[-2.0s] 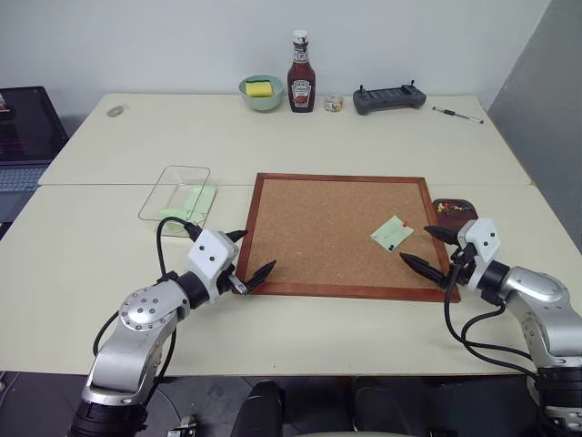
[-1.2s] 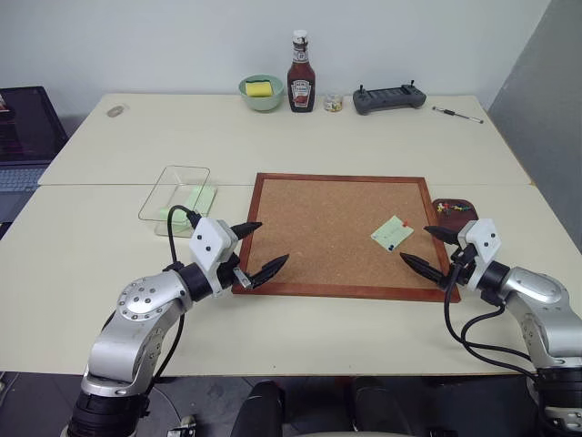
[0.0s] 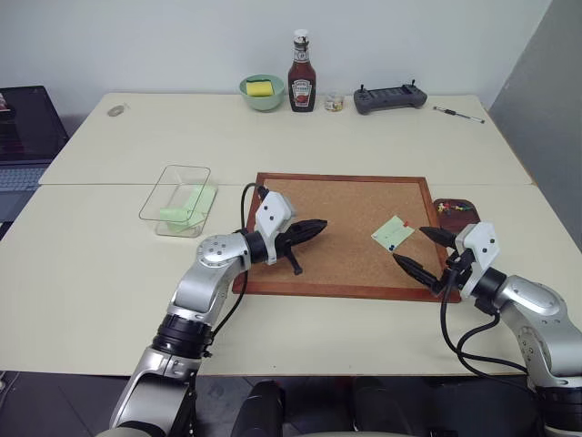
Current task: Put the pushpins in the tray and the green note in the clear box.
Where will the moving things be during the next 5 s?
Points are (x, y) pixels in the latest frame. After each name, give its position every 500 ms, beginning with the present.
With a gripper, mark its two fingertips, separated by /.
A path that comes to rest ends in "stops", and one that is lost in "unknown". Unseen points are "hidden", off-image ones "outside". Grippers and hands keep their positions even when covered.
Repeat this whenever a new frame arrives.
left gripper: (327, 221)/(327, 224) (335, 236)/(336, 239) (337, 242)/(338, 245) stops
right gripper: (392, 254)/(419, 229) (391, 248)/(418, 226) (393, 236)/(422, 216) (398, 226)/(420, 212) (403, 224)/(411, 217) (407, 222)/(408, 219) (415, 214)/(416, 211) (423, 207)/(424, 204) (444, 213)/(446, 211) (452, 218)/(462, 212) (439, 225)/(465, 213)

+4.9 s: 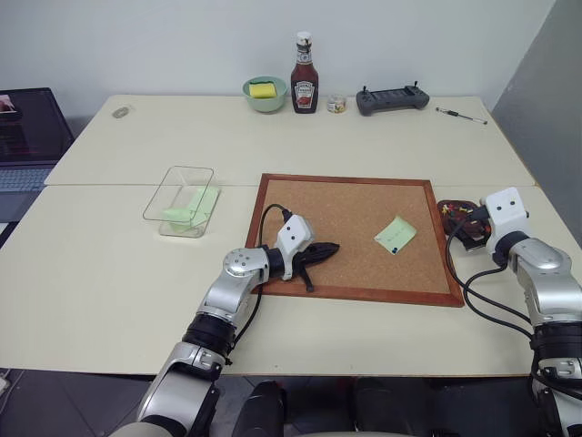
right gripper: (447, 218)/(471, 208) (419, 241)/(448, 227) (397, 251)/(422, 231) (387, 254)/(402, 237) (392, 250)/(395, 244) (392, 246)/(393, 243) (392, 241)/(393, 238) (419, 230)/(421, 227) (451, 218)/(453, 215) (457, 216)/(460, 213) (452, 216)/(467, 209)

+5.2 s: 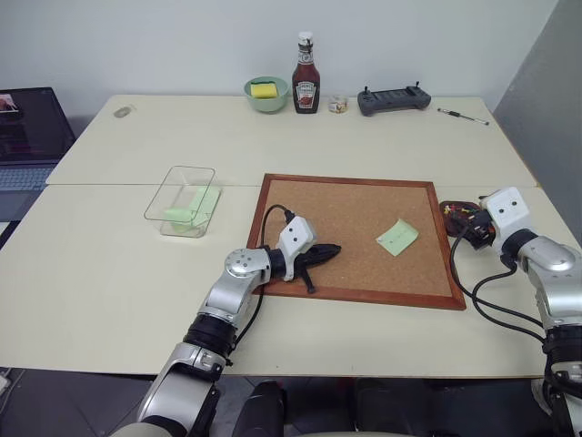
green paper note: (397, 238) (395, 237) (395, 237) (395, 237) (395, 236) (391, 234) (387, 229) (385, 225) (382, 221) (380, 219) (379, 214)
left gripper: (341, 246)/(341, 249) (339, 247)/(339, 249) (340, 247)/(340, 249) (340, 247)/(340, 249) (340, 247)/(340, 249) (340, 247)/(340, 249) (340, 245)/(343, 253) (345, 237)/(358, 255) (358, 224)/(380, 248) (365, 216)/(389, 236) (372, 214)/(391, 228)
right gripper: (448, 216)/(471, 206) (416, 241)/(442, 225) (379, 250)/(395, 229) (372, 244)/(382, 231) (372, 239)/(376, 233) (370, 232)/(371, 229) (366, 226)/(368, 223) (364, 221)/(366, 218) (361, 218)/(363, 214) (359, 216)/(361, 212) (358, 213)/(360, 209)

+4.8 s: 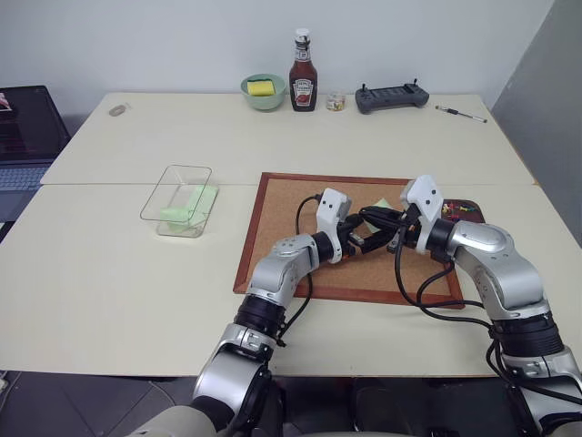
green paper note: (380, 216) (378, 213) (379, 211) (379, 209) (378, 205) (375, 204) (372, 203) (352, 204) (350, 201) (350, 200) (265, 186)
left gripper: (370, 214)/(395, 231) (376, 214)/(386, 224) (380, 216)/(383, 220) (381, 215)/(383, 218) (381, 212)/(382, 214) (379, 210)/(380, 212) (376, 207)/(377, 210) (356, 208)/(357, 210) (355, 205)/(356, 208) (355, 204)/(356, 207) (267, 190)/(269, 192)
right gripper: (358, 213)/(360, 209) (357, 212)/(359, 208) (356, 211)/(357, 207) (356, 209)/(358, 206) (360, 207)/(362, 203) (379, 198)/(381, 194) (397, 188)/(399, 185) (447, 198)/(449, 194) (457, 215)/(460, 212) (449, 217)/(470, 206) (381, 219)/(400, 196)

